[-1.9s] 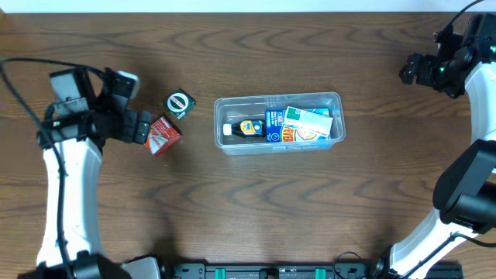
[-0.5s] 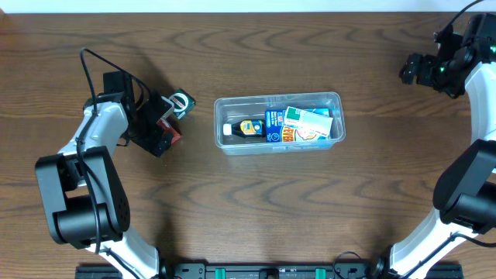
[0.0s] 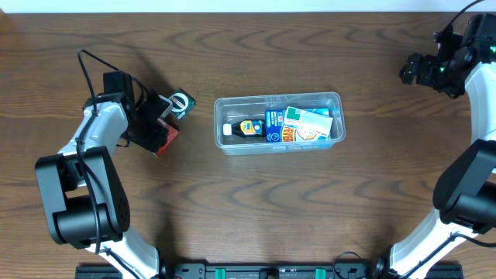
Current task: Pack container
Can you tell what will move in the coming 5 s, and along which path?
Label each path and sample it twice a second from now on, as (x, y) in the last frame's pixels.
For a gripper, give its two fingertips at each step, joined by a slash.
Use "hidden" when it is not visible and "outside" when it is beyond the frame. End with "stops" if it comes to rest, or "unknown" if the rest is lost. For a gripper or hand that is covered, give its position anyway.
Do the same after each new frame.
red medicine box: (161, 136) (159, 138) (160, 143) (195, 122) (248, 115) (272, 126) stops
robot's left gripper: (148, 120)/(165, 131) (148, 126)/(165, 129) (151, 136)/(168, 132) (177, 96)/(195, 96) (243, 99)/(262, 103) (266, 118)/(285, 121) (267, 116)/(287, 120) (269, 116)/(295, 122) (241, 103)/(275, 109) (152, 72)/(191, 67) (156, 75)/(191, 81)

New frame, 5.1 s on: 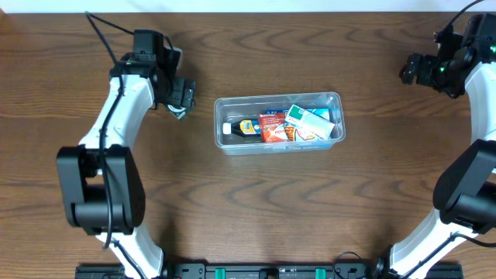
robot's left gripper: (158, 76)/(192, 85) (165, 84)/(195, 96) (167, 89)/(194, 100) (171, 94)/(190, 100) (169, 106)/(190, 107) (175, 92)/(199, 89) (240, 120)/(264, 124) (244, 133)/(269, 133) (244, 137)/(268, 136) (240, 130)/(263, 129) (238, 131)/(265, 129)

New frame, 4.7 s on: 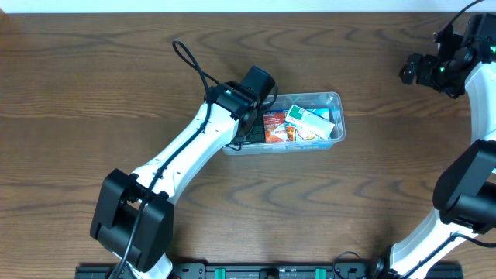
robot's left gripper: (240, 130)/(264, 128) (237, 131)/(266, 129) (237, 131)/(266, 129) (230, 124)/(269, 129) (205, 119)/(252, 128) (110, 153)/(166, 155) (112, 131)/(159, 129) (132, 153)/(173, 152) stops

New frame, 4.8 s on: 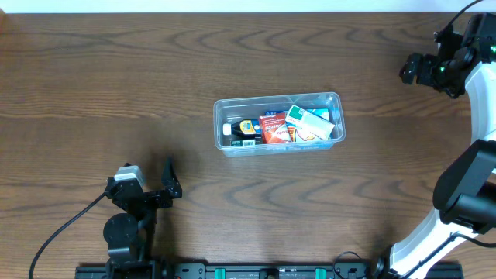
robot's right gripper: (402, 72)/(437, 80) (391, 39)/(437, 36) (384, 73)/(439, 62) (360, 136)/(407, 124) (352, 154)/(396, 141) (349, 162)/(391, 150) (354, 161)/(397, 150) stops

